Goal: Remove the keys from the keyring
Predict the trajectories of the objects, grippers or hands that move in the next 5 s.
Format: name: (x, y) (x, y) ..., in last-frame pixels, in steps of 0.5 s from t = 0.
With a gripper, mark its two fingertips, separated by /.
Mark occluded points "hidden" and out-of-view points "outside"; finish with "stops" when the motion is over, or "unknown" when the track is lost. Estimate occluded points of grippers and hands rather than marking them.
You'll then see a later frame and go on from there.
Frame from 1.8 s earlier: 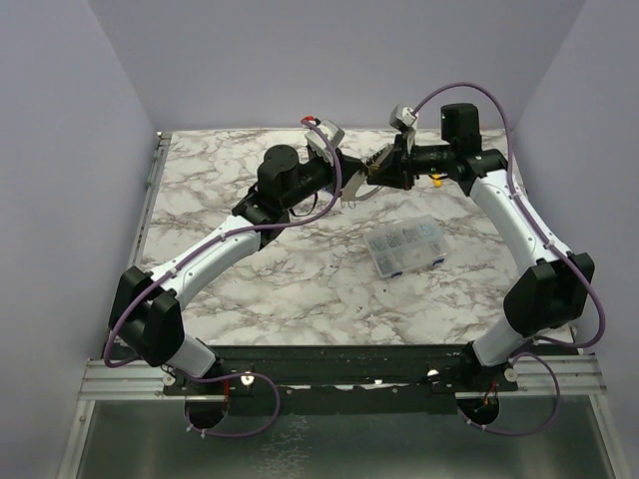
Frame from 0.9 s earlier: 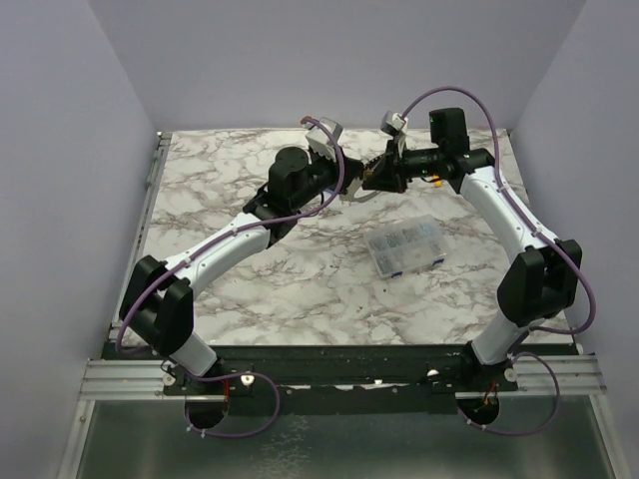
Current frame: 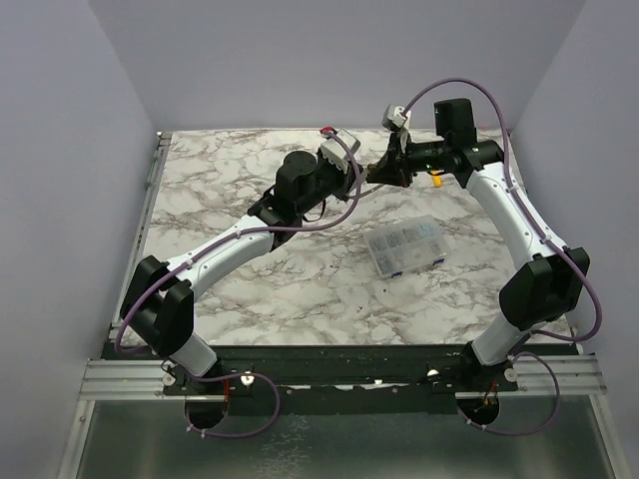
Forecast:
large flat metal keyring: (361, 180) hidden (359, 203) (357, 199) (355, 194) (360, 194) (368, 192) (366, 194) (370, 196) (374, 196) (375, 195)
robot's left gripper: (360, 167)/(360, 167) (368, 179)/(368, 179) (353, 173)/(361, 187) (343, 170)/(350, 182) (357, 173)/(362, 183) (358, 174)/(363, 183) (363, 176)/(368, 186) (364, 173)/(368, 179) (365, 171)/(370, 181) (369, 176)/(371, 180) (372, 180)/(372, 180)

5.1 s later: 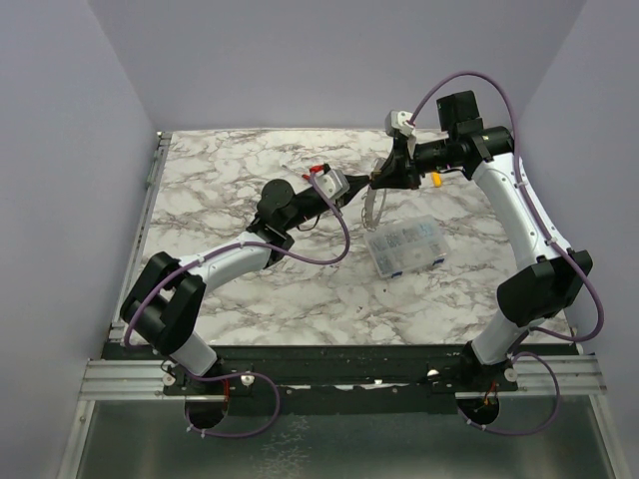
large flat metal keyring: (375, 195) (368, 188) (378, 214) (377, 227) (377, 240) (376, 243) stops
key with yellow head: (375, 176) (378, 178) (375, 185) (368, 188) (361, 192) (352, 197) (349, 196) (316, 189) (279, 235) (270, 265) (271, 267)
robot's left gripper: (372, 180)/(372, 180) (375, 177)/(375, 177) (384, 175)/(384, 175) (342, 161)/(352, 176) (334, 182)/(342, 199) (353, 196)/(356, 208) (355, 202)/(355, 202) (315, 185)/(315, 185) (280, 233)/(280, 233) (271, 257)/(271, 257) (267, 258)/(274, 260)
robot's right gripper: (370, 184)/(370, 183) (374, 185)/(374, 184) (371, 189)/(371, 188) (369, 198)/(369, 197) (360, 198)/(360, 197) (350, 206)/(349, 204) (352, 209)/(352, 206) (370, 210)/(374, 191) (381, 230)/(391, 218) (377, 224)/(385, 212) (375, 226)/(379, 219)

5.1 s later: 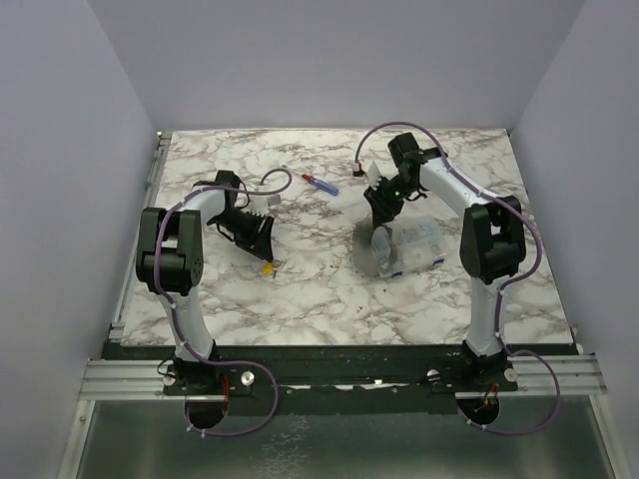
large flat metal keyring: (372, 247) (375, 249) (362, 249) (362, 249) (362, 249) (362, 249) (362, 249) (342, 264) (319, 278) (315, 280) (315, 280)
clear plastic compartment box: (405, 246) (405, 246) (405, 246) (405, 246) (405, 246) (405, 246) (405, 246) (394, 250) (384, 249) stops
robot's left gripper: (266, 256)/(273, 258) (274, 226)/(287, 232) (342, 231)/(354, 230) (335, 212)/(347, 221) (354, 198)/(359, 219) (364, 215)/(363, 239) (367, 219)/(365, 242) (349, 236)/(345, 255) (323, 249)/(320, 268) (325, 233)/(326, 259) (253, 123)/(279, 140)
robot's right gripper: (373, 225)/(375, 220) (364, 225)/(367, 219) (389, 212)/(394, 207) (391, 214)/(395, 209) (392, 217)/(397, 212) (394, 220)/(399, 215) (394, 219)/(399, 214) (393, 220)/(398, 215) (388, 221)/(393, 216) (383, 213)/(389, 208) (399, 166)/(421, 153)

